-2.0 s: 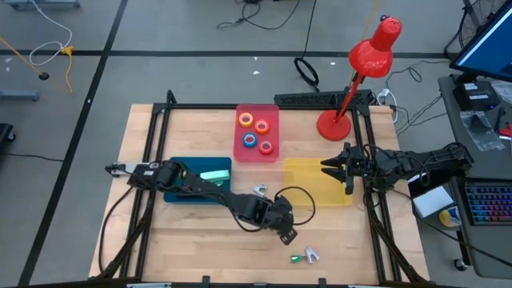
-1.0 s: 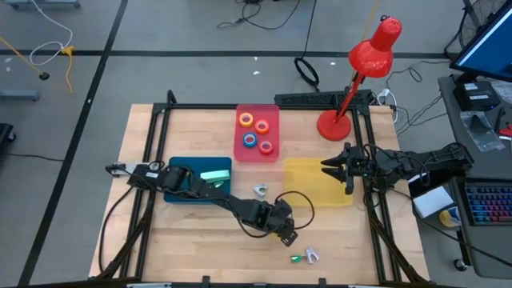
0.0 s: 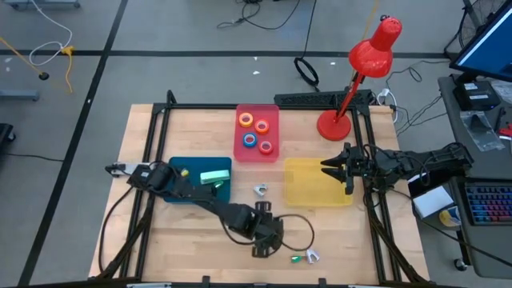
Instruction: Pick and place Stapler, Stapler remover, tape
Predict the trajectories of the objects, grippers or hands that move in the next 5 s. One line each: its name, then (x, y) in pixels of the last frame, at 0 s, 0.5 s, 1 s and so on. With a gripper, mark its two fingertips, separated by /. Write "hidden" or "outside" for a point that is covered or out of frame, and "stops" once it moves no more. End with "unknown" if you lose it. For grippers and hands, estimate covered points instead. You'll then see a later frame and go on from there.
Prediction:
robot's left gripper: (271, 225)/(271, 237) (276, 233)/(273, 246) (279, 235)/(275, 247) (276, 237)/(273, 246) (275, 237)/(274, 240) (247, 188)/(248, 191) (203, 162)/(205, 165) (199, 168)/(201, 170) (200, 167)/(203, 169) (198, 165)/(204, 171) (200, 162)/(206, 168)

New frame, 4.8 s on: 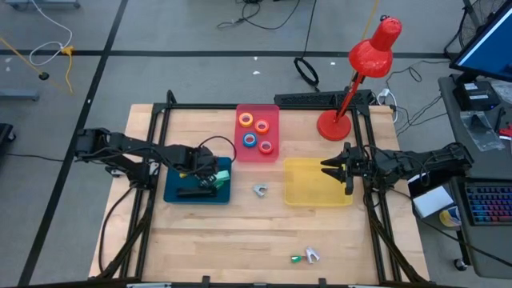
robot's left gripper: (198, 165)/(204, 171) (213, 159)/(220, 165) (211, 180)/(215, 188) (204, 191)/(208, 198) (209, 189)/(213, 197) (207, 187)/(209, 196) (201, 186)/(201, 195) (197, 179)/(197, 188) stops
robot's right gripper: (320, 169)/(320, 164) (320, 169)/(320, 164) (321, 184)/(320, 179) (319, 209)/(314, 204) (307, 237)/(304, 230) (300, 268)/(298, 260) (297, 268)/(297, 261) (294, 265)/(294, 257) (292, 261)/(291, 254) (292, 261)/(290, 252) (295, 264)/(291, 249)

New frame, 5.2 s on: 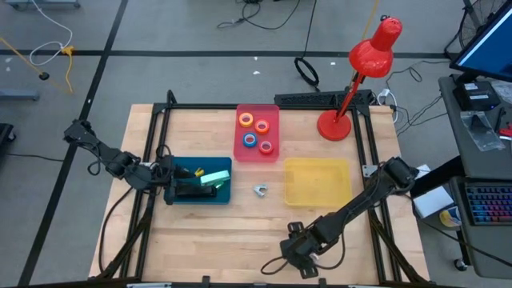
green mini stapler: hidden hidden hidden hidden hidden hidden (256, 212) (238, 191) (228, 179) stops
robot's left gripper: (196, 177)/(197, 185) (196, 177)/(197, 185) (196, 177)/(197, 185) (196, 177)/(197, 185) (196, 177)/(197, 185) (198, 177)/(198, 185) (200, 176)/(199, 183) (218, 175)/(218, 183) (227, 175)/(227, 183) stops
robot's right gripper: (295, 264)/(292, 250) (297, 263)/(293, 250) (296, 256)/(293, 245) (296, 250)/(294, 239) (295, 244)/(295, 238) (288, 235)/(288, 232) (241, 209)/(241, 207) (229, 180)/(229, 177) stops

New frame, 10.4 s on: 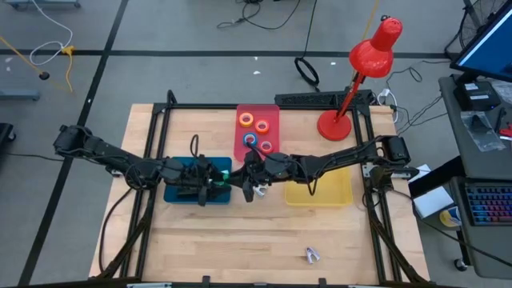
green mini stapler: (225, 177) (225, 175) (224, 175) (219, 180) (205, 179) (186, 172) hidden hidden hidden hidden hidden
robot's left gripper: (233, 179)/(232, 189) (234, 178)/(233, 185) (234, 181)/(233, 183) (232, 187)/(232, 189) (206, 187)/(207, 189) (176, 179)/(177, 181) (174, 177)/(176, 179) (176, 174)/(178, 175) (176, 174)/(181, 177) (183, 169)/(191, 173) (202, 170)/(206, 176)
robot's right gripper: (225, 179)/(226, 177) (225, 179)/(225, 177) (225, 180)/(226, 177) (227, 188)/(229, 181) (228, 190)/(230, 183) (228, 185)/(230, 179) (229, 190)/(230, 184) (229, 192)/(230, 185) (229, 192)/(230, 185) (233, 198)/(233, 192) (284, 229)/(286, 223)

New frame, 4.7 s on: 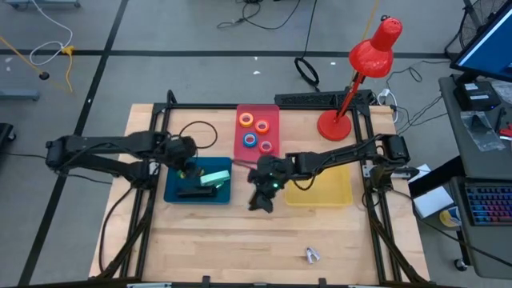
robot's left gripper: (190, 167)/(196, 172) (207, 172)/(209, 179) (216, 170)/(217, 178) (216, 172)/(217, 181) (216, 172)/(217, 181) (216, 171)/(217, 180) (216, 171)/(217, 180) (218, 185)/(215, 195) (207, 179)/(203, 188) (200, 170)/(198, 180) (203, 174)/(201, 184)
robot's right gripper: (246, 209)/(247, 204) (307, 240)/(311, 232) (318, 252)/(323, 243) (318, 255)/(323, 247) (317, 259)/(321, 252) (318, 256)/(321, 253) (318, 254)/(318, 254) (316, 237)/(316, 237) (323, 189)/(323, 189) (315, 175)/(315, 175) (313, 176)/(313, 176)

